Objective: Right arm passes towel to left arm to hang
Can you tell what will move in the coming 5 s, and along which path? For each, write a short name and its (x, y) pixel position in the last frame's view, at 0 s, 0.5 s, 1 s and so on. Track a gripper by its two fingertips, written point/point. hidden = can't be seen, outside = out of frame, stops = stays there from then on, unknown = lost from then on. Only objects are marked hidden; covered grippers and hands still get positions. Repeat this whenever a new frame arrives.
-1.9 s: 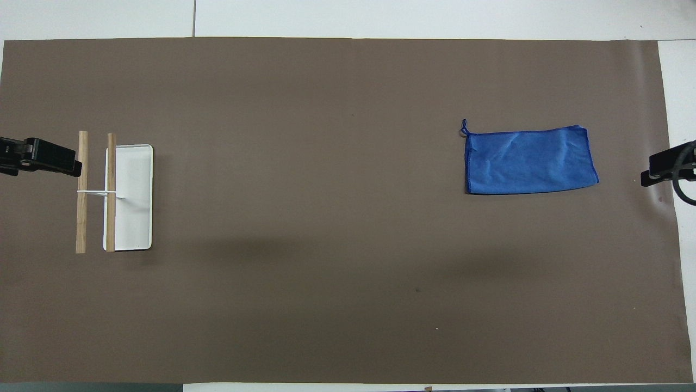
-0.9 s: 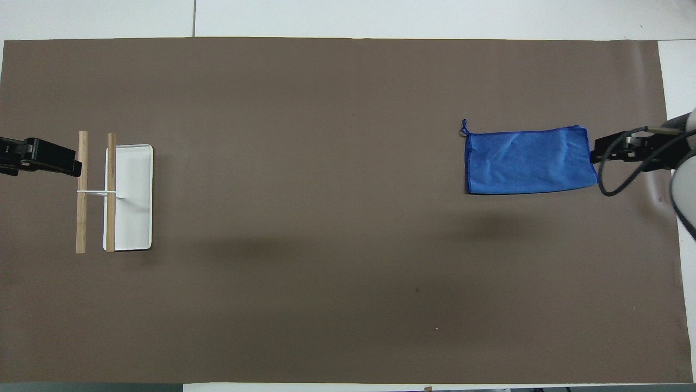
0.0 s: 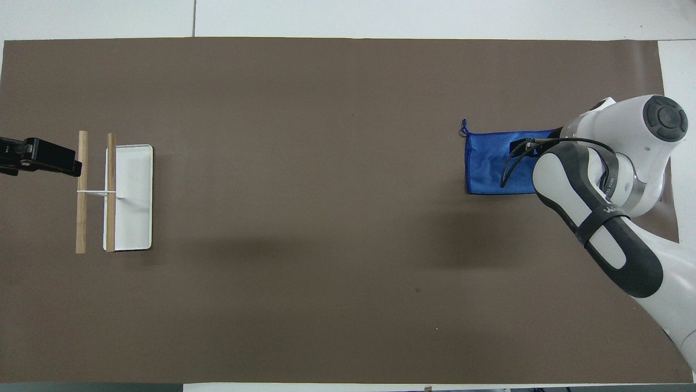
blue towel: (530, 160) (530, 160) (530, 161) (531, 159) (519, 157) (458, 163) (345, 177) (261, 179) (238, 182) stops
robot's left gripper: (77, 168)/(18, 168) (77, 168)/(18, 168) (77, 168)/(18, 168) (77, 168)/(18, 168) (77, 168)/(18, 168) (79, 169)/(21, 168) (98, 169)/(41, 175) (188, 155)/(150, 185) (238, 152)/(215, 194) (233, 156)/(219, 183) (221, 164)/(220, 165)
robot's right gripper: (547, 156)/(511, 153) (539, 155)/(507, 157) (526, 155)/(522, 155) (536, 148)/(533, 149) (544, 139)/(541, 139) (458, 145)/(455, 144) (344, 156)/(341, 154) (281, 156)/(279, 153) (255, 161)/(254, 158) (258, 160)/(256, 157) (261, 159)/(259, 155)

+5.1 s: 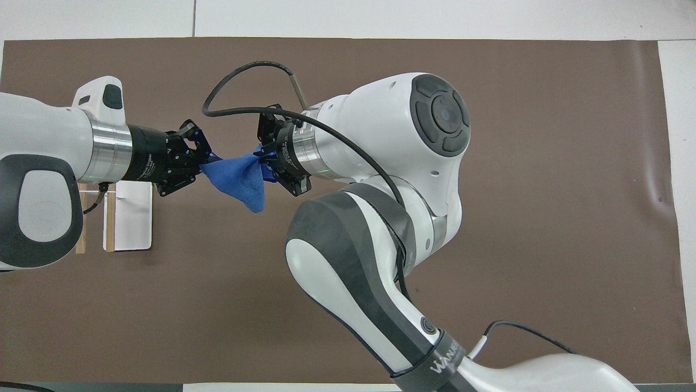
blue towel: (239, 179) (218, 176) (210, 176) (162, 167) (115, 163) (90, 162) (86, 164) (86, 168) (91, 170) (100, 168) (111, 167)
robot's left gripper: (220, 163)/(220, 164) (217, 157)/(217, 158) (197, 152)/(196, 153) (129, 145)/(128, 146) (63, 144)/(63, 145) (20, 147)/(19, 148) (15, 150)/(15, 151) (4, 162)/(4, 163) (22, 178)/(22, 180) (30, 187)/(30, 191) (12, 160)/(12, 200)
robot's right gripper: (261, 159)/(260, 155) (319, 167)/(296, 136) (472, 142)/(428, 121) (598, 139)/(544, 132) outside/(636, 161) (692, 174)/(632, 175) (694, 174)/(634, 175) outside/(648, 176) stops

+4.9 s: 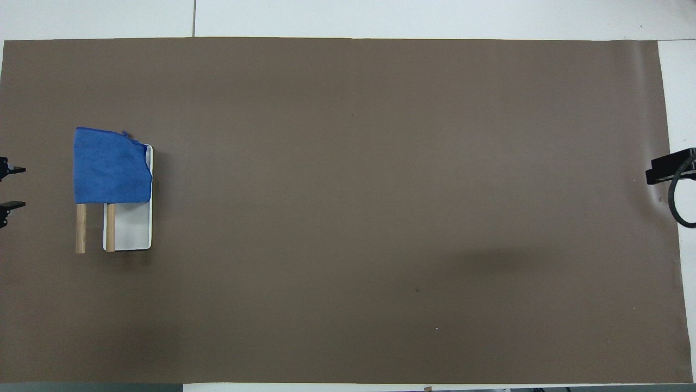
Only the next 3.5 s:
robot's left gripper: (19, 170)/(19, 200) (37, 145)/(18, 186) (102, 151)/(60, 170) (72, 150)/(18, 160) (80, 167)/(24, 174) (82, 176)/(25, 182) (76, 176)/(17, 178) (75, 175)/(17, 177)

